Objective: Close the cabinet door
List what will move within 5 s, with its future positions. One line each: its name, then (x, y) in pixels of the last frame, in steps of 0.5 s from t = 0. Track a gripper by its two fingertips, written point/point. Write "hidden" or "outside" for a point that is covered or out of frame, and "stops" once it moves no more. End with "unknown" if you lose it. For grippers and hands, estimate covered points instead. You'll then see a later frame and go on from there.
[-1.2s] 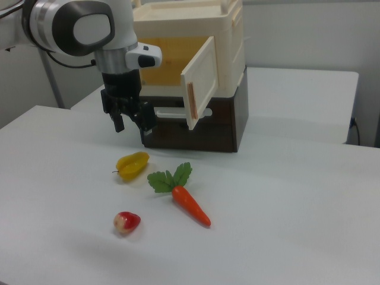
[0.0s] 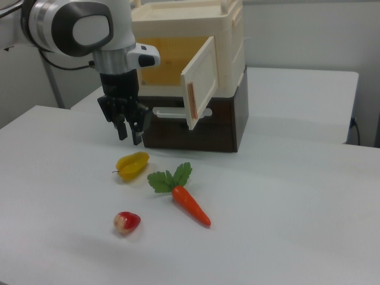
cream cabinet door: (200, 81) (200, 81) (200, 81) (199, 81) (194, 79) (185, 75) (175, 70) (174, 67) (174, 63) stops
gripper: (139, 143)/(124, 138) (143, 141)/(142, 141) (183, 134)/(182, 134) (223, 116)/(221, 117) (217, 106)/(215, 107) (182, 97)/(180, 97) (162, 89)/(160, 90) (159, 78)/(157, 78) (161, 68)/(159, 68) stops

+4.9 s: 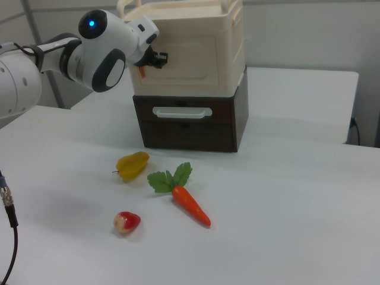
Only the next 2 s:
gripper: (161, 65)/(160, 65) (163, 83)/(161, 83) (164, 116)/(155, 114) (164, 137)/(140, 132) (162, 134)/(136, 125)

